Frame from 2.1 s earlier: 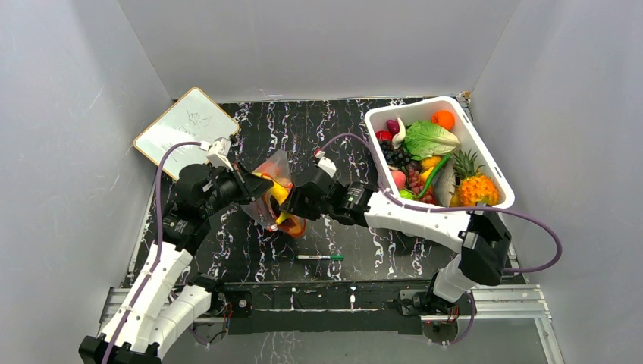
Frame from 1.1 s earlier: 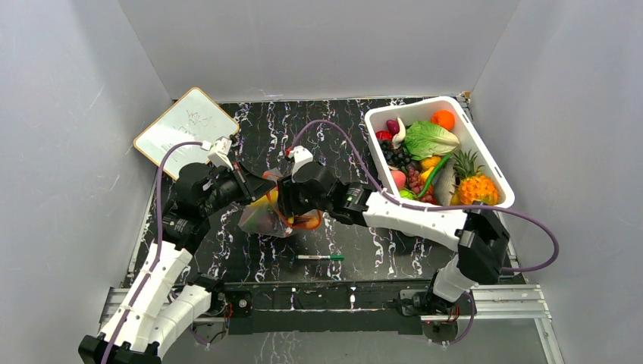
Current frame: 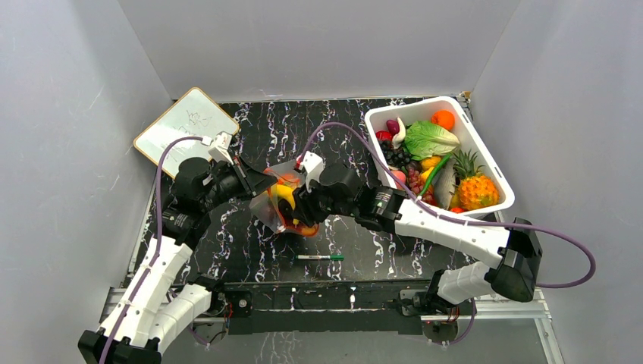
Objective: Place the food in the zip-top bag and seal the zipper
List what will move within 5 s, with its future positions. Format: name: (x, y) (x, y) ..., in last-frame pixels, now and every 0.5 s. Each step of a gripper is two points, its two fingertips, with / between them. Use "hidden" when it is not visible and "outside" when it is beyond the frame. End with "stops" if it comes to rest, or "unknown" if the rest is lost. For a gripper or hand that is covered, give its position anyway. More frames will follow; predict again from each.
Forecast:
yellow banana: (286, 198) (289, 198) (288, 196) (289, 196) (293, 193) (293, 190) (294, 186) (294, 186) (293, 188) stops
long orange sausage: (297, 218) (294, 214) (291, 204) (292, 203) (296, 208) (297, 208) (299, 206) (299, 207) (299, 211) (298, 216) (296, 220)
robot's left gripper: (277, 179)/(277, 179) (277, 179)/(277, 179) (278, 179)/(278, 179) (278, 178)/(278, 178) (270, 170)/(279, 171) (267, 193)/(274, 204) (270, 205)/(276, 218) (274, 202)/(278, 211) (278, 210)/(278, 210) stops
robot's right gripper: (292, 215)/(299, 207) (291, 240)/(293, 228) (282, 241)/(283, 231) (279, 232)/(279, 232) (282, 225)/(282, 225) (289, 210)/(289, 210) (289, 210)/(289, 210) (288, 211)/(288, 211) (285, 216)/(286, 211) (279, 217)/(280, 207) (278, 215)/(278, 213)

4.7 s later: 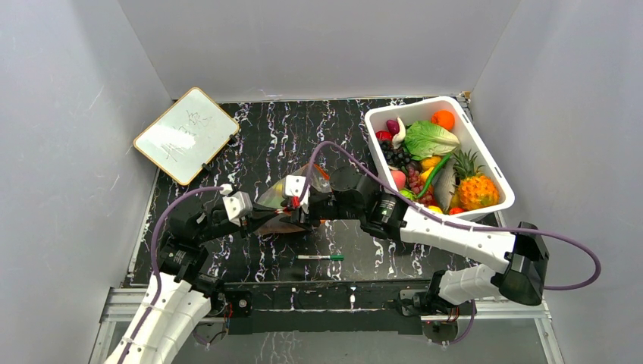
clear zip-top bag with red zipper: (291, 203) (291, 205) (291, 207) (291, 209) (291, 209) (291, 210) (293, 211) (296, 212) (294, 215) (292, 220) (295, 228)
yellow banana: (290, 191) (290, 192) (290, 193) (289, 194) (289, 195) (289, 197) (291, 199) (293, 200) (292, 202) (295, 207) (302, 214)
long orange sausage: (296, 218) (296, 222) (296, 225) (296, 228) (296, 229) (296, 230) (297, 231) (297, 231) (291, 234) (285, 237) (284, 244)
robot's right gripper: (279, 219)/(279, 208) (278, 214)/(278, 213) (281, 215)/(281, 210) (280, 219)/(281, 211) (280, 217)/(280, 212) (280, 217)/(280, 214) (282, 216)/(283, 214) (289, 213)/(289, 212) (289, 214)/(289, 213) (287, 217)/(287, 216) (290, 209)/(290, 207)

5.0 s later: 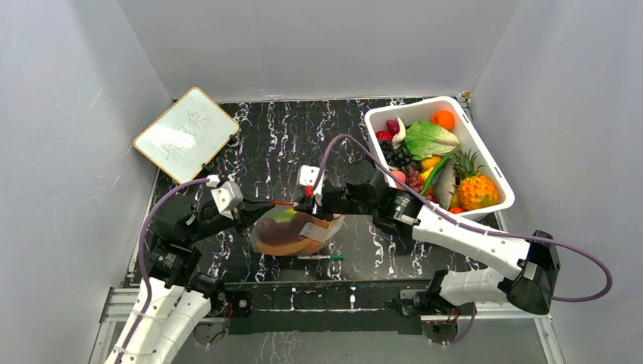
clear zip-top bag with red zipper: (295, 228) (299, 227) (300, 227) (300, 224) (299, 220) (296, 216) (294, 216) (297, 212) (288, 213) (286, 206) (287, 197)
yellow banana: (301, 214) (305, 215) (307, 216) (307, 213) (307, 210) (308, 208) (309, 209) (316, 203) (313, 212) (312, 211) (312, 201)
long orange sausage: (284, 244) (288, 242) (290, 242) (291, 238) (292, 234) (293, 229) (292, 228) (296, 221) (286, 223) (283, 218) (283, 209)
robot's left gripper: (273, 202)/(273, 202) (271, 197)/(276, 206) (277, 198)/(283, 213) (279, 205)/(279, 205) (267, 193)/(267, 193) (262, 191)/(262, 191) (257, 189)/(257, 189) (254, 188)/(254, 188) (245, 185)/(245, 185) (243, 179)/(251, 182) (228, 168)/(258, 175)
robot's right gripper: (294, 206)/(294, 205) (301, 208)/(301, 206) (295, 210)/(295, 208) (295, 209)/(295, 207) (304, 200)/(304, 199) (314, 199)/(314, 197) (333, 201)/(333, 200) (344, 191)/(344, 189) (335, 199)/(336, 198) (331, 179)/(332, 178) (323, 161)/(324, 160)

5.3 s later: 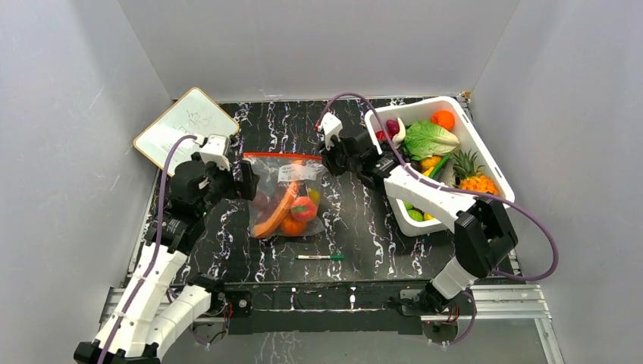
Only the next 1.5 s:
yellow banana: (312, 196) (314, 184) stops
long orange sausage: (282, 205) (276, 193) stops
robot's right gripper: (322, 161)/(326, 158) (320, 155)/(345, 140) (342, 158)/(370, 147) (348, 166)/(376, 160)

